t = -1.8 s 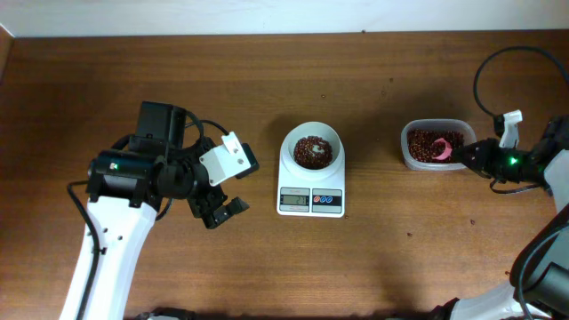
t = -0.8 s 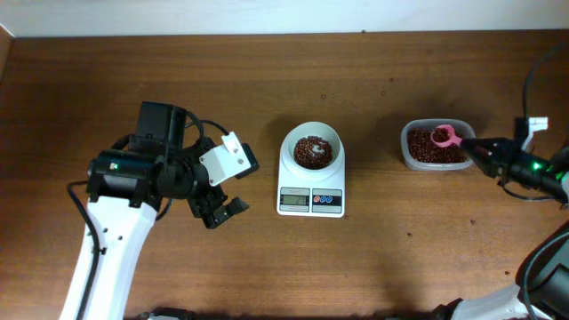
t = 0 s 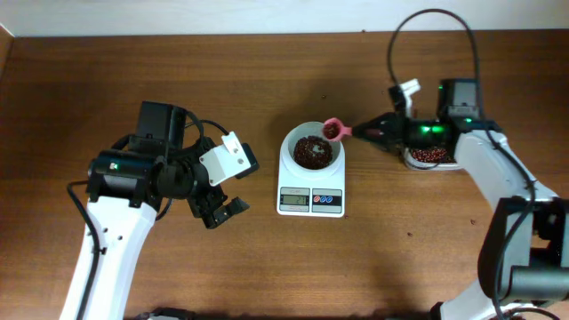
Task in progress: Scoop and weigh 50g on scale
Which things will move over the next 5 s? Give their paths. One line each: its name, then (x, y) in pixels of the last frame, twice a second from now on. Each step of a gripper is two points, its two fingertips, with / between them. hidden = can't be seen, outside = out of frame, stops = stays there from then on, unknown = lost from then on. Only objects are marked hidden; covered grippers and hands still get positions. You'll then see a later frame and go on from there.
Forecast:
pink measuring scoop: (347, 131) (332, 142) (332, 138) (331, 135) (325, 136) (399, 122) (443, 113) hidden (453, 146) (453, 134) (396, 134)
robot's right gripper: (351, 132)/(351, 132) (333, 143)/(333, 143) (333, 137)/(333, 137) (334, 136)/(334, 135) (328, 140)/(328, 139) (338, 130)/(338, 130) (450, 136)/(450, 136) (424, 153)/(425, 153) (455, 146)/(455, 146) (460, 135)/(460, 135) (400, 131)/(400, 131)

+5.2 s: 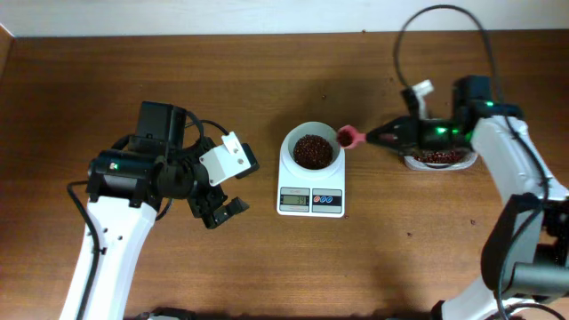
pink measuring scoop: (362, 137) (336, 145) (333, 138) (322, 132) hidden (443, 151) (438, 146) (448, 143) (444, 135) (440, 133) (456, 142)
robot's right gripper: (366, 137)/(366, 137) (336, 146)/(336, 146) (333, 136)/(333, 136) (325, 139)/(325, 139) (377, 121)/(377, 121) (452, 138)/(452, 138) (426, 145)/(426, 145) (448, 145)/(449, 145) (447, 134)/(447, 134) (444, 134)/(444, 134) (455, 143)/(455, 144)

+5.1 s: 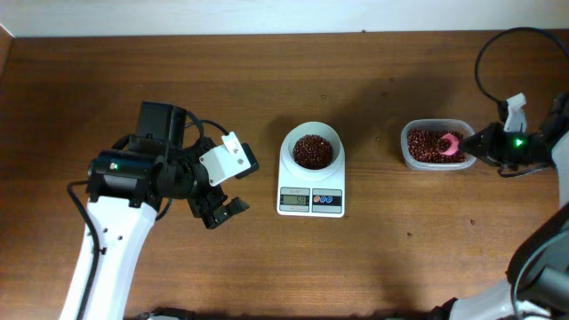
pink measuring scoop: (461, 144) hidden hidden (445, 116) (437, 147) (429, 163) (422, 180) (414, 196) (415, 205) (413, 214) (406, 219)
robot's right gripper: (460, 145)/(460, 145) (453, 131)/(454, 131) (447, 128)/(448, 128) (443, 119)/(444, 119) (432, 149)/(432, 149) (426, 171)/(426, 171) (423, 169)/(423, 169) (413, 200)/(413, 200) (422, 207)/(423, 207) (402, 217)/(402, 217) (409, 224)/(409, 224)

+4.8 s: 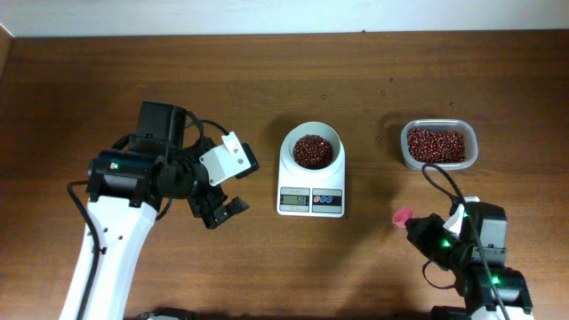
pink measuring scoop: (412, 224) (398, 211) (394, 216) stops
robot's right gripper: (409, 223)/(409, 223) (398, 216)/(398, 216) (391, 218)/(404, 242) (389, 212)/(408, 247) (394, 221)/(415, 256) (409, 226)/(431, 261) (409, 211)/(435, 238) (439, 196)/(462, 219) (434, 187)/(474, 198) stops

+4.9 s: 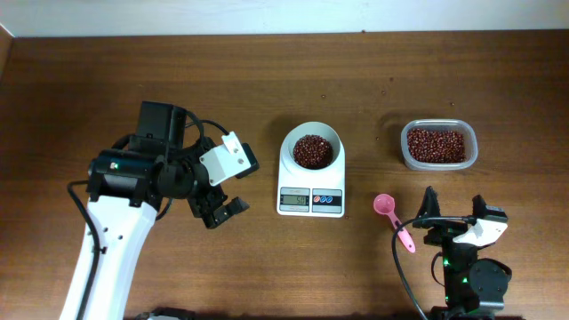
robot's left gripper: (227, 164)/(248, 208) (227, 163)/(248, 207) (231, 120)/(254, 166) (163, 106)/(209, 137) (160, 149)/(212, 183) (154, 201)/(213, 236) (160, 225)/(218, 261) (180, 224)/(230, 261) (169, 238)/(222, 262) (161, 214)/(214, 232) (172, 198)/(224, 224)

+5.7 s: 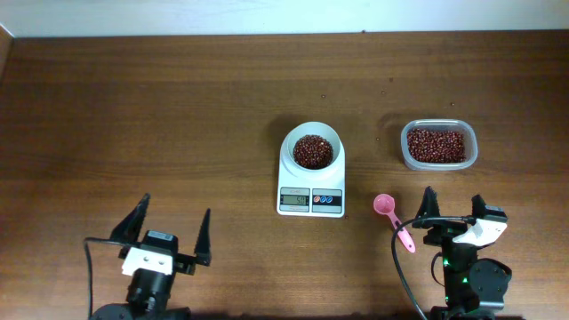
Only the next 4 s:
robot's left gripper: (151, 195)/(207, 209) (149, 187)/(201, 192) (150, 196)/(198, 195) (150, 196)/(198, 195) (150, 196)/(199, 194) stops

